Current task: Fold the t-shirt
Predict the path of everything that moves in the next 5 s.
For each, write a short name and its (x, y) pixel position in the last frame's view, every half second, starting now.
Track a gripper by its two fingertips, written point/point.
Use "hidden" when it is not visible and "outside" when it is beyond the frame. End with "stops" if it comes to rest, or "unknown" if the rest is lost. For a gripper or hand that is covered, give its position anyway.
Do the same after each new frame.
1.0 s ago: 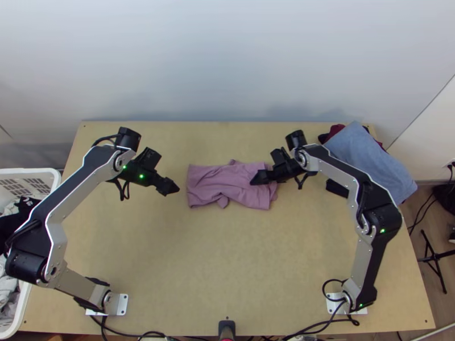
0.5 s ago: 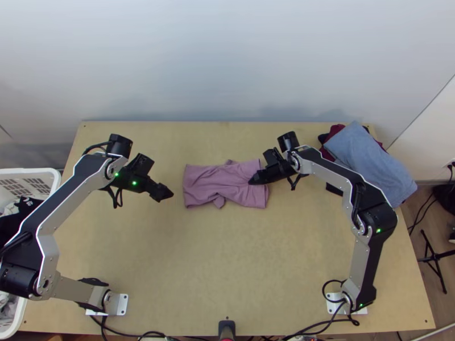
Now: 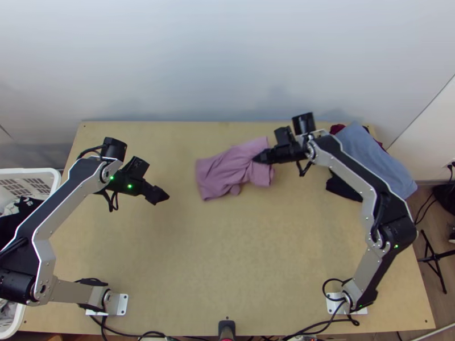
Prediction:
pink t-shirt: (235, 169) (274, 134) (302, 120) (330, 106) (347, 112) (358, 130) (368, 149) (372, 157) stops
robot's left gripper: (154, 190)/(169, 199) (151, 195)/(166, 204) (148, 201)/(164, 210) (146, 206)/(161, 215) (144, 208)/(160, 216) (145, 209)/(160, 217) (147, 211)/(162, 220) (147, 214)/(163, 223) stops
robot's right gripper: (251, 160)/(252, 160) (277, 125)/(278, 125) (308, 99)/(309, 99) (337, 90)/(338, 91) (365, 93)/(366, 93) (381, 114)/(382, 115) (389, 157)/(390, 158) (389, 178)/(394, 182) (405, 169)/(421, 181) (404, 158)/(419, 164) (379, 142)/(379, 142)

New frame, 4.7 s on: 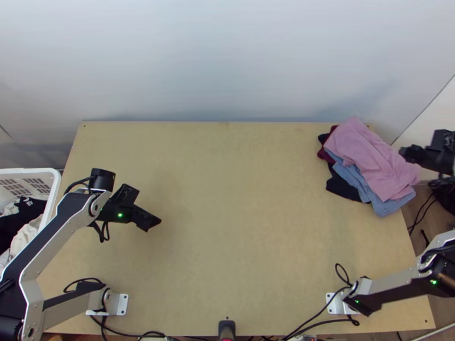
robot's left gripper: (146, 214)/(162, 223) (143, 214)/(159, 223) (140, 215)/(157, 223) (140, 216)/(157, 225) (135, 210)/(153, 219) (122, 201)/(144, 211) (120, 199)/(144, 211) (111, 204)/(138, 215) (112, 207)/(138, 218) stops
robot's right gripper: (397, 150)/(401, 152) (368, 143)/(368, 143) (358, 146)/(365, 147) (354, 141)/(377, 145) (370, 135)/(399, 139) (368, 175)/(402, 178) (347, 196)/(381, 195) (345, 200)/(379, 200) (334, 205)/(366, 202) stops

